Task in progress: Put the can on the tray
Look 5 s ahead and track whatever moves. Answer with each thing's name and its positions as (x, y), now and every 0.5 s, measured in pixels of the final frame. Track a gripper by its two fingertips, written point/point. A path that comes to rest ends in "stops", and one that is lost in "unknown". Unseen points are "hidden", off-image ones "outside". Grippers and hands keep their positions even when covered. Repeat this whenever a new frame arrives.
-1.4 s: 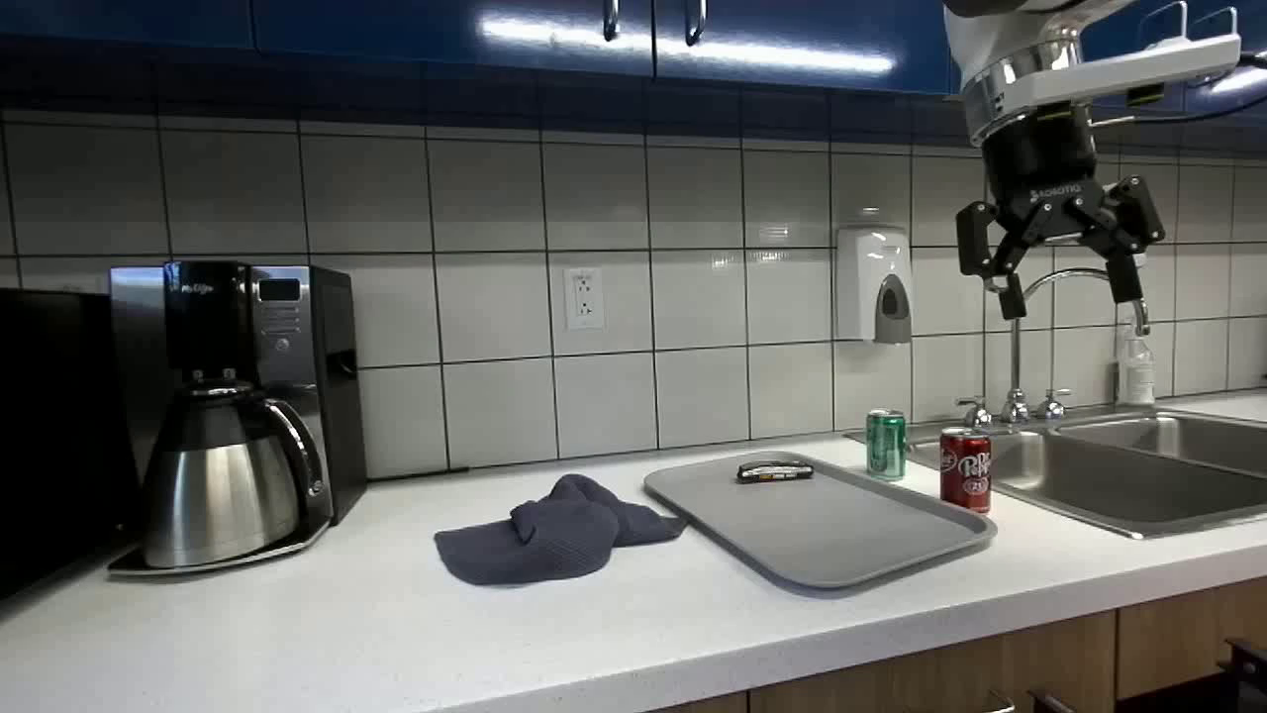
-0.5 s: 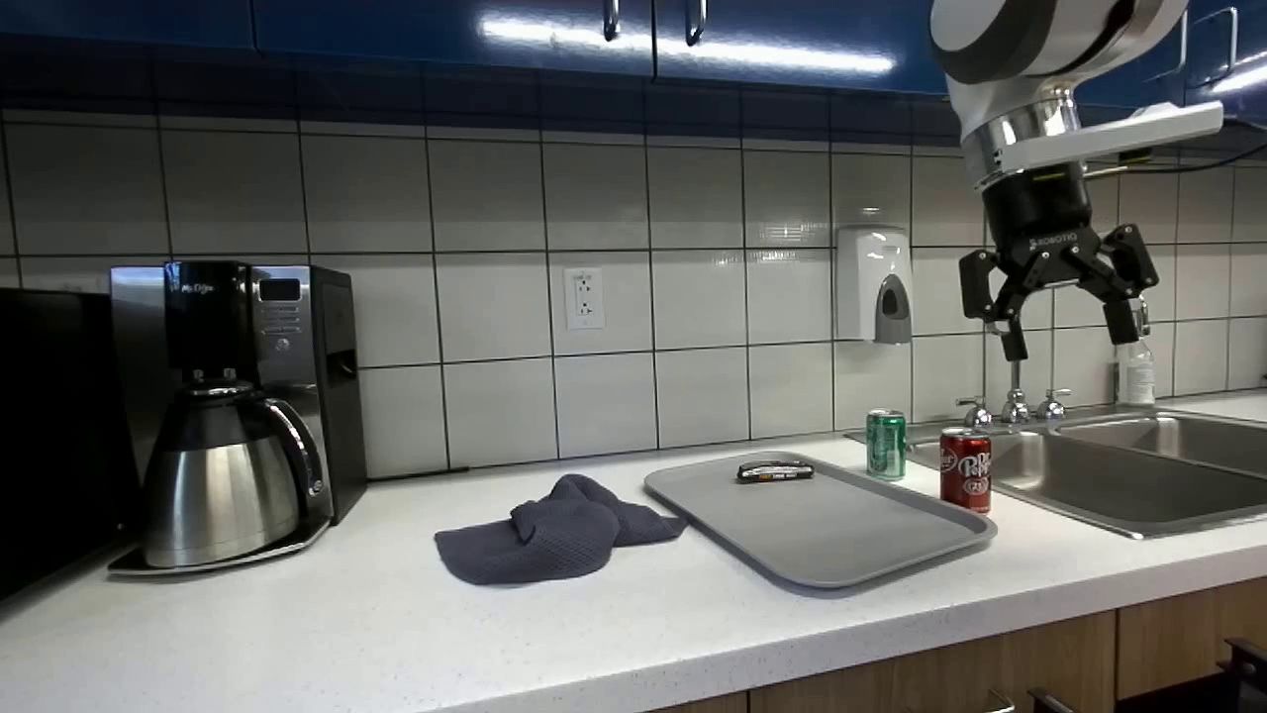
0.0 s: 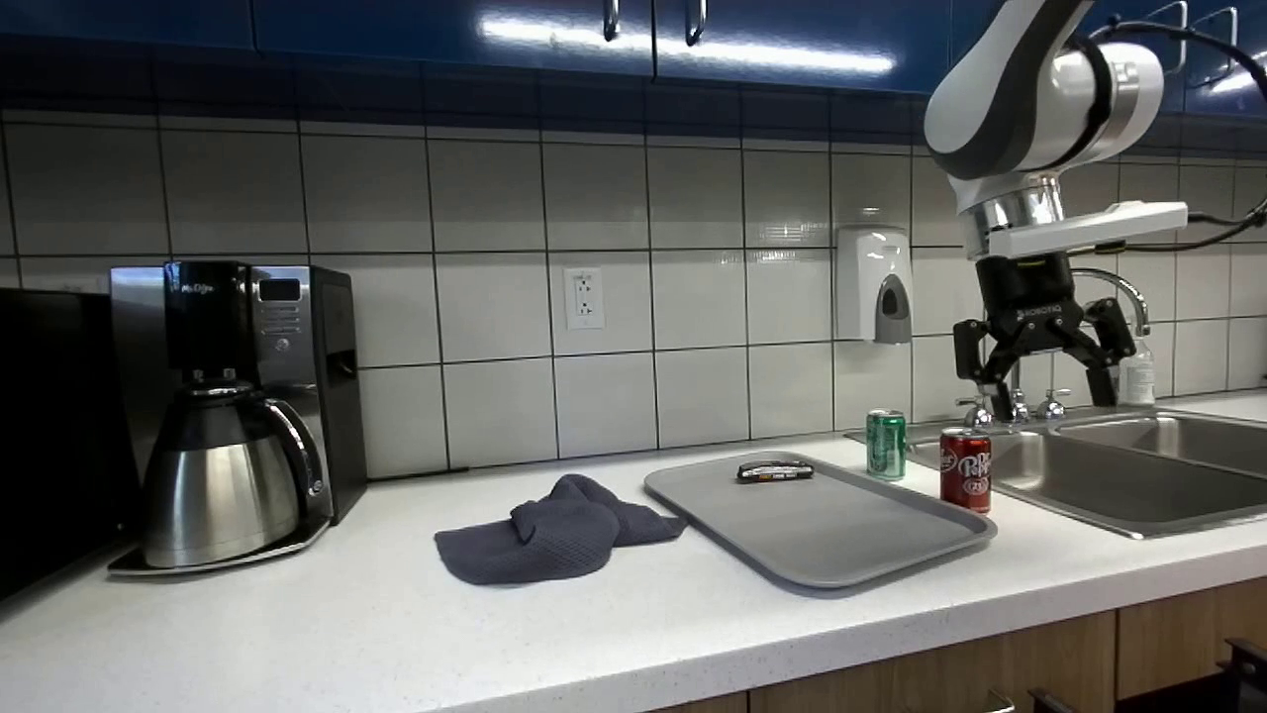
red Dr Pepper can: (964, 471) (964, 471) (964, 471) (964, 471) (964, 471) (964, 471) (962, 473) (948, 443) (932, 426) (912, 457) (923, 479)
gripper: (1101, 404)/(1012, 418) (1065, 423)/(983, 435) (1030, 428)/(957, 439) (1010, 436)/(943, 446) (1001, 449)/(936, 460) (1000, 456)/(936, 466) (991, 463)/(948, 470) (978, 442)/(937, 448) (960, 413)/(919, 418) (939, 448)/(898, 455) (951, 469)/(911, 478)

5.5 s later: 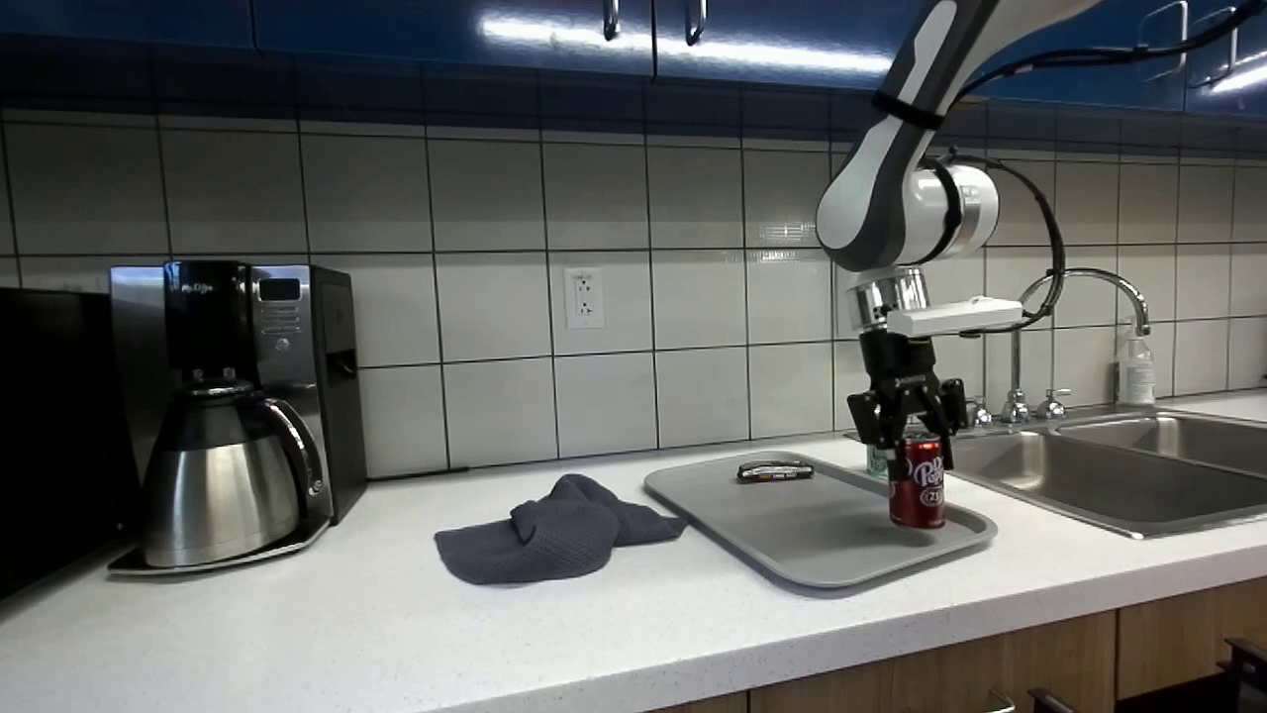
gripper: (943, 470)/(904, 480) (940, 473)/(901, 483) (940, 482)/(901, 492) (944, 461)/(886, 476) (930, 415)/(872, 427) (947, 400)/(889, 410) (944, 406)/(888, 417) (935, 407)/(882, 418) (942, 413)/(889, 425) (936, 427)/(884, 439) (924, 432)/(874, 445)

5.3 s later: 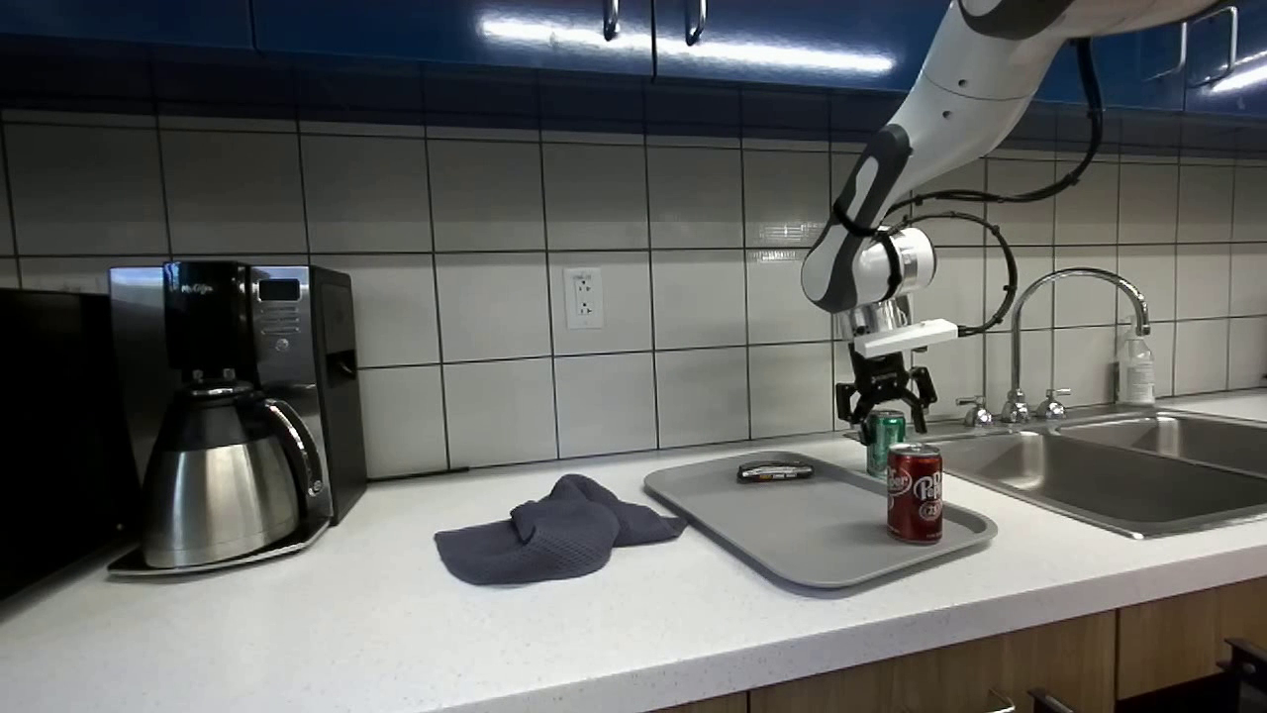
green soda can: (885, 444) (888, 444) (887, 435) (886, 414) (868, 417) (854, 434) (858, 449) (866, 458) stops
gripper: (920, 433)/(871, 446) (912, 440)/(878, 449) (911, 438)/(878, 446) (911, 408)/(876, 414) (895, 412)/(859, 417) (872, 432)/(838, 440) (882, 446)/(848, 456) (887, 452)/(853, 463) (890, 461)/(855, 471) (895, 444)/(844, 458) (889, 394)/(838, 406)

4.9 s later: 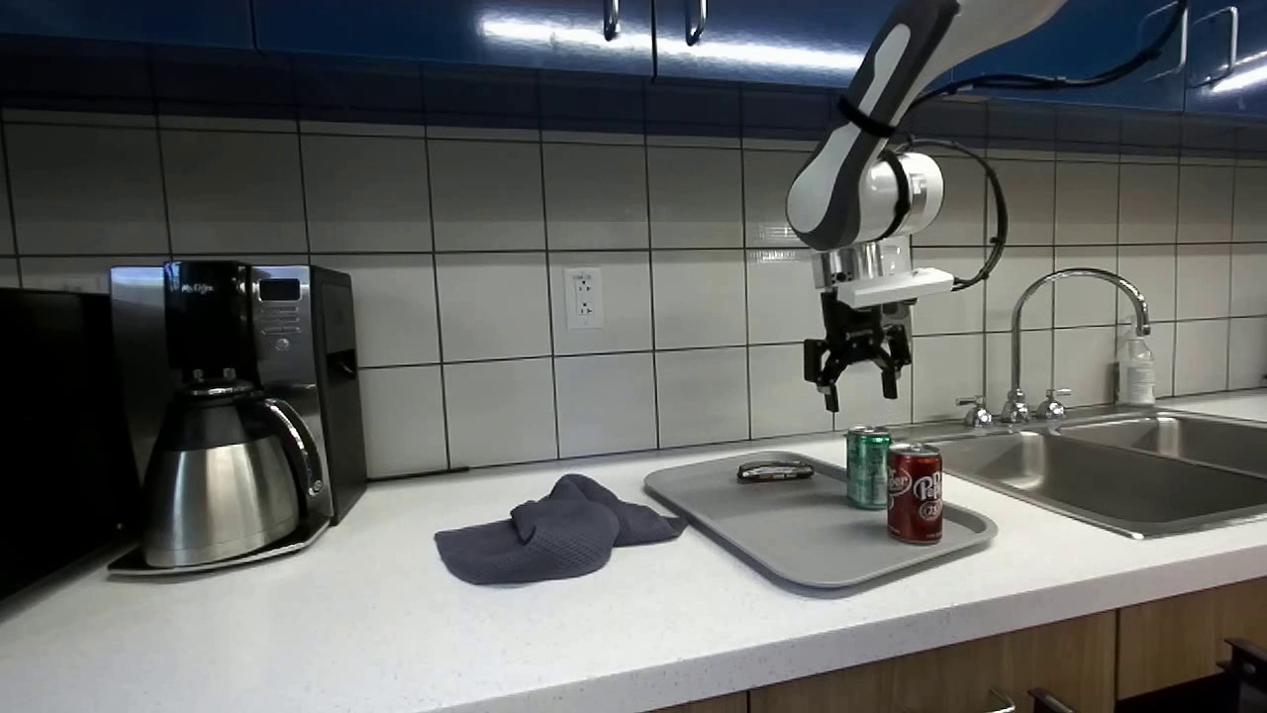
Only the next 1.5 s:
gripper: (888, 399)/(837, 412) (917, 372)/(862, 382) (971, 351)/(909, 360) (1018, 327)/(950, 336)

